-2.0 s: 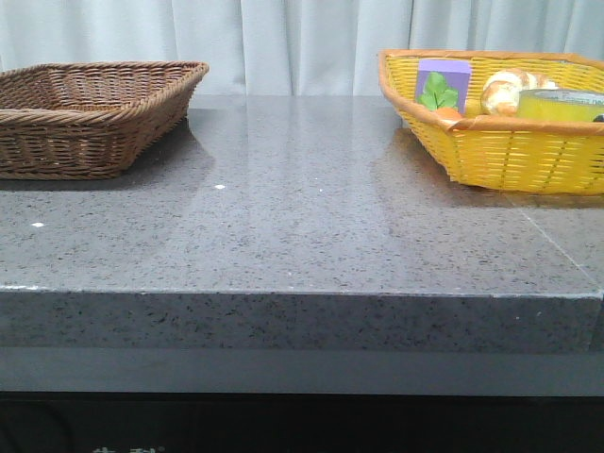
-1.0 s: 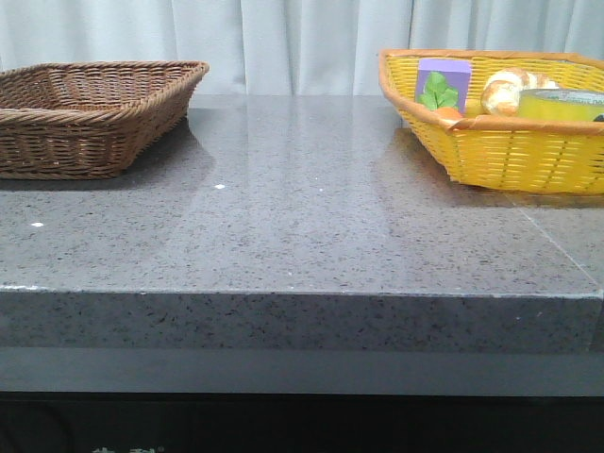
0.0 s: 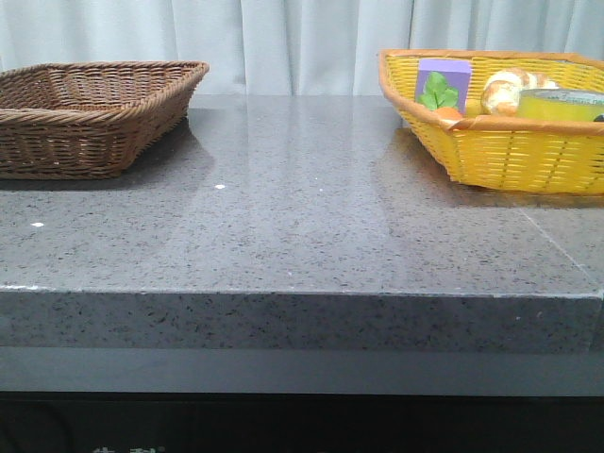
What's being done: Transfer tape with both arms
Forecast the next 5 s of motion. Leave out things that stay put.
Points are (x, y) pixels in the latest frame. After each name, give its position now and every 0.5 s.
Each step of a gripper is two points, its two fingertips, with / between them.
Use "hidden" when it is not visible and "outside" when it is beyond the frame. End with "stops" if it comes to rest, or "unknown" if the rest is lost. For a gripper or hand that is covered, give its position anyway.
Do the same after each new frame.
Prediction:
yellow tape roll: (566, 115) (566, 115) (566, 115) (566, 115) (566, 115) (566, 115) (568, 102) (558, 69) (404, 28) (273, 104) (277, 165)
robot's right gripper: outside outside outside outside outside outside outside outside outside (304, 88)/(323, 85) (300, 144)/(323, 137)

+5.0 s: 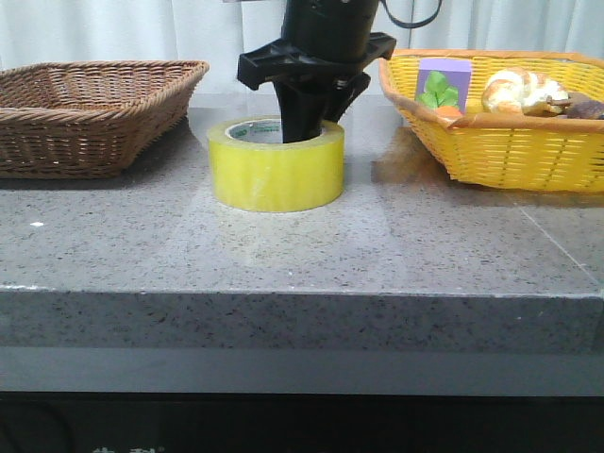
yellow tape roll: (277, 165) (277, 165) (277, 165) (277, 165) (277, 165) (277, 165) (277, 165) (276, 165) (267, 162) (274, 99) (273, 3)
robot's left gripper: outside outside outside outside outside outside (249, 56)/(286, 68) (273, 145)/(306, 163) (282, 169)/(298, 178) (292, 98)/(307, 103) outside
robot's right gripper: (301, 144)/(323, 137) outside outside outside outside stops

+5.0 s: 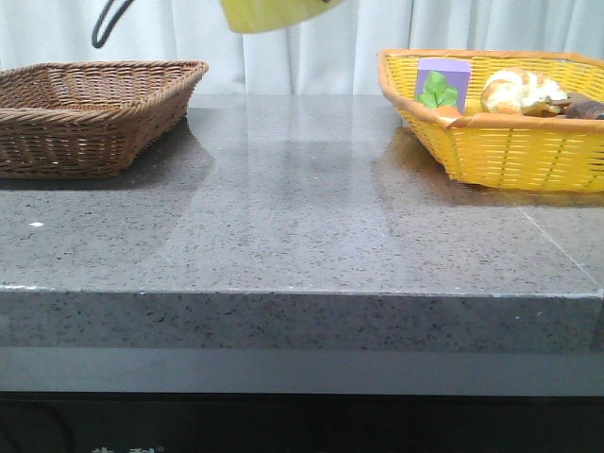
yellow tape roll: (279, 3) (100, 3) (94, 46) (87, 89) (85, 106) stops
robot's left gripper: outside outside (101, 103)/(113, 105) (88, 66)/(115, 70) outside outside outside stops

